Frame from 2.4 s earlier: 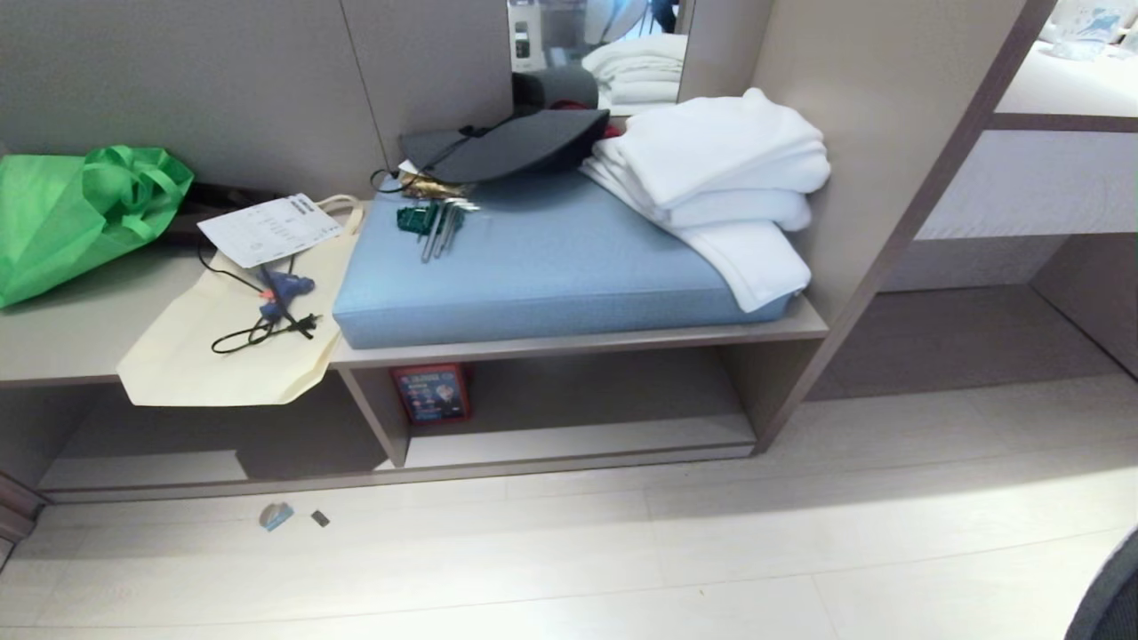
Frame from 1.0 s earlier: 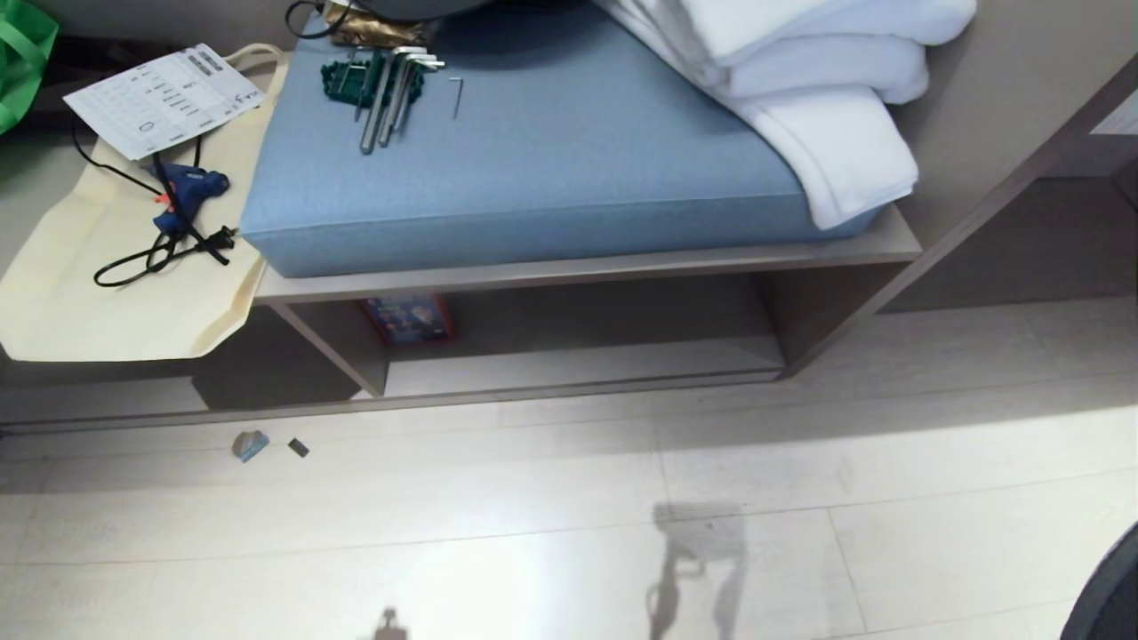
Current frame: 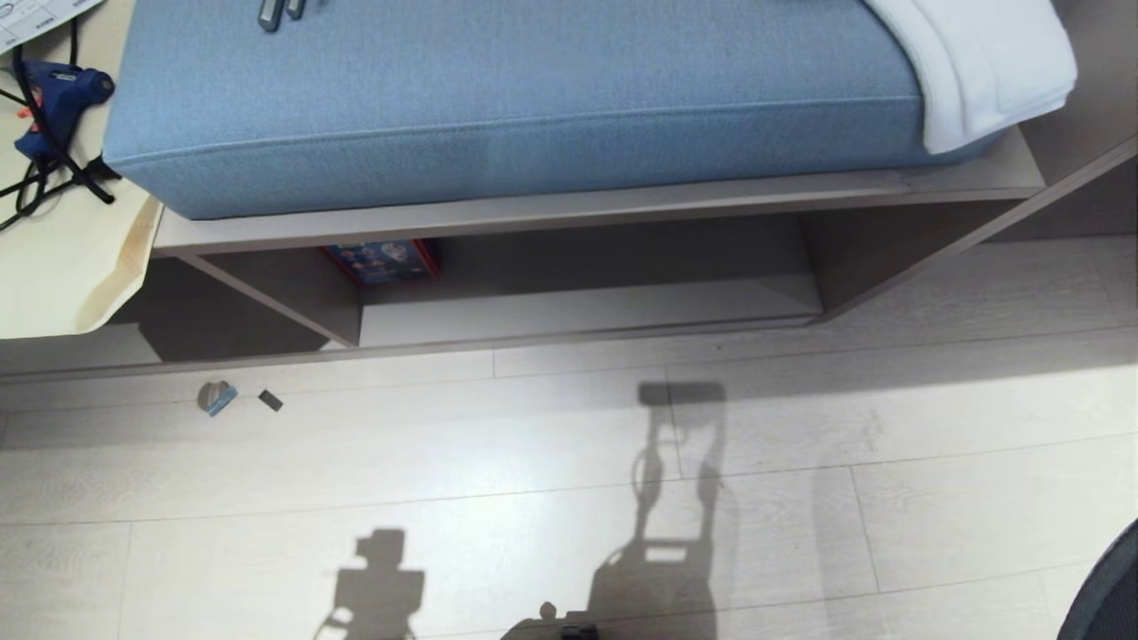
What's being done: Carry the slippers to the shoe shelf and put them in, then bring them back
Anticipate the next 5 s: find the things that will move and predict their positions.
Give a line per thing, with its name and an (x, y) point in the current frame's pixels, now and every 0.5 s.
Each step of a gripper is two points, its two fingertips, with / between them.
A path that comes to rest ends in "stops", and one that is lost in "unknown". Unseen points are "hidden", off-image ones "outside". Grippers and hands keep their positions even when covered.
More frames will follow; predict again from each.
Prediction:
dark slipper: (1111, 599) (1111, 599) (1111, 599) (1111, 599) (1111, 599) (1041, 462) (970, 325) (909, 204) (883, 150) (857, 96) (842, 71)
dark slipper: hidden hidden hidden hidden hidden hidden hidden (990, 199) (962, 148) (934, 96) (918, 69)
robot's right gripper: outside outside outside outside outside outside (1029, 238)/(1032, 237) (946, 199)/(949, 198) (925, 142)/(928, 141) (909, 83)/(912, 82) (897, 26)/(900, 26)

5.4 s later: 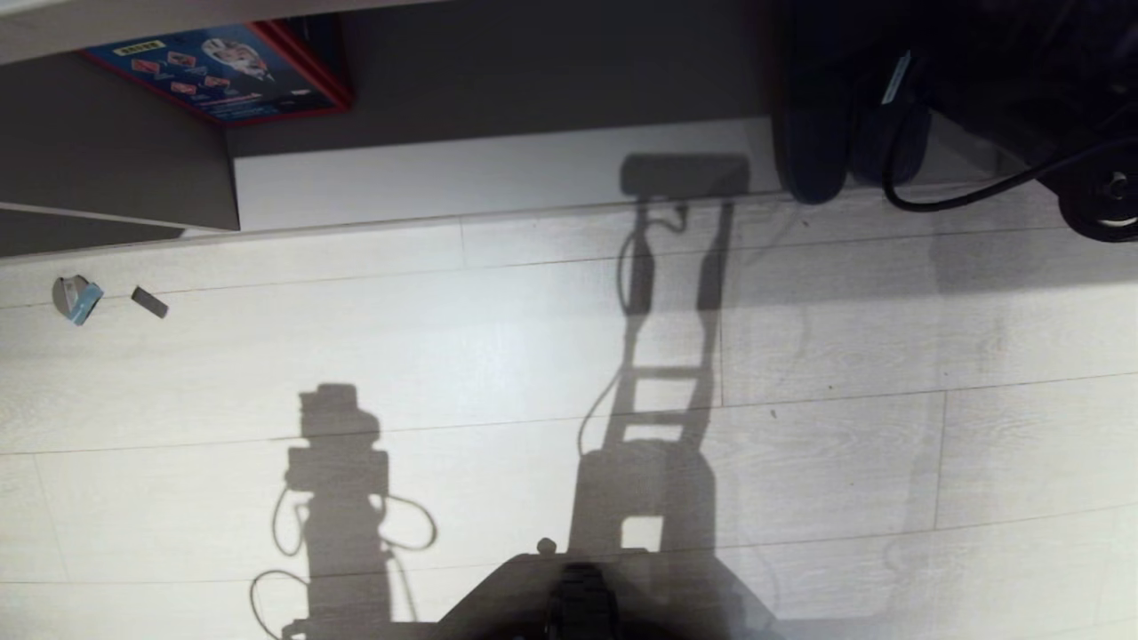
dark slipper: (832, 57) (785, 73) (775, 81) (774, 88) (774, 92) (774, 93) (773, 94) (776, 91) (780, 89) (799, 82) (814, 79)
dark slipper: (907, 53) (898, 59) (905, 60) (916, 59) (925, 59) stops
robot's right gripper: (876, 25)/(879, 24) (833, 53)/(873, 43) (821, 57)/(890, 40) (826, 60)/(910, 39) (832, 84)/(923, 60) (839, 92)/(926, 68) (806, 54)/(821, 51) (716, 54)/(719, 54) (712, 58)/(715, 57) (745, 48)/(748, 48) (760, 42)/(763, 42)

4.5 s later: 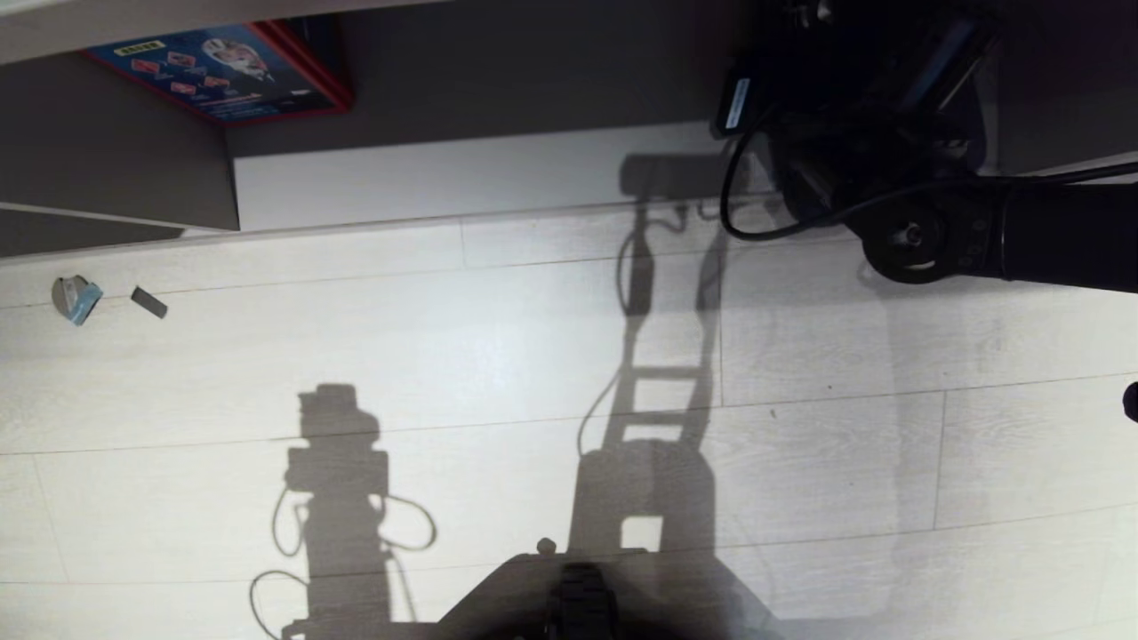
dark slipper: (800, 82) (815, 78) (827, 78) (835, 78) (834, 78) (834, 78) (834, 78) (834, 78) (834, 78) (827, 85) (790, 130)
dark slipper: (932, 59) (932, 59) (932, 59) (932, 59) (932, 59) (932, 59) (932, 59) (932, 59) (932, 59) (923, 66) (875, 110)
robot's right gripper: (747, 48)/(750, 47) (761, 42)/(763, 42) (765, 19)/(768, 19) (793, 64)/(796, 63) (910, 177)/(913, 176) outside outside outside outside outside outside

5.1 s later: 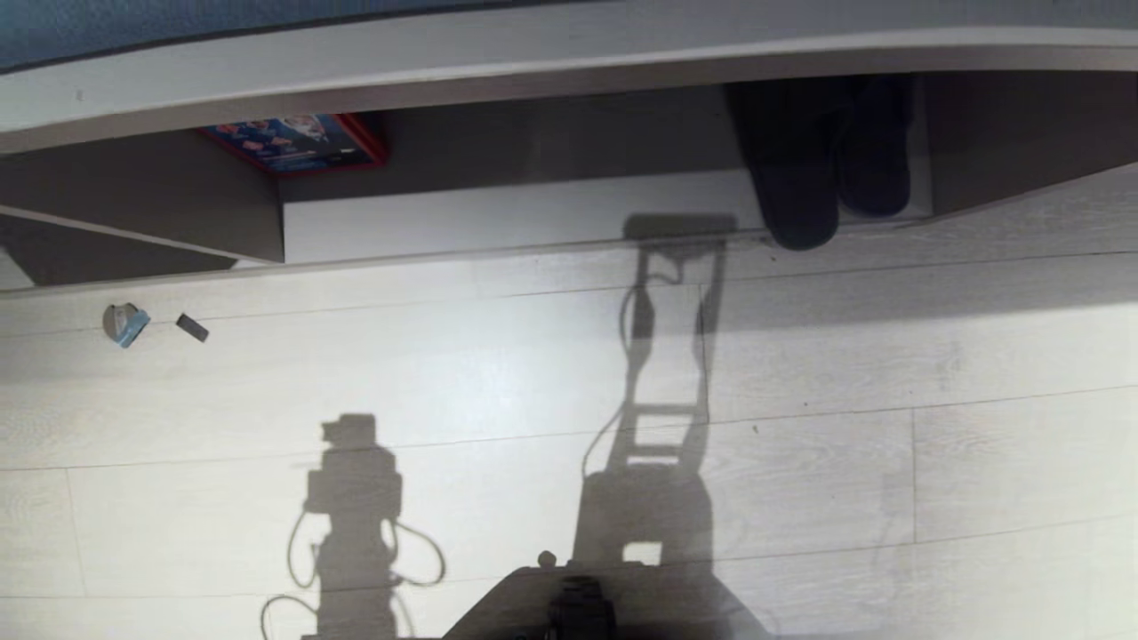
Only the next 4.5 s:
dark slipper: (784, 137) (756, 182) (731, 225) (715, 260) (701, 294) (693, 314) (686, 331) (681, 345) stops
dark slipper: (868, 117) (826, 164) (794, 208) (771, 243) (750, 278) (739, 298) (731, 315) (724, 329) stops

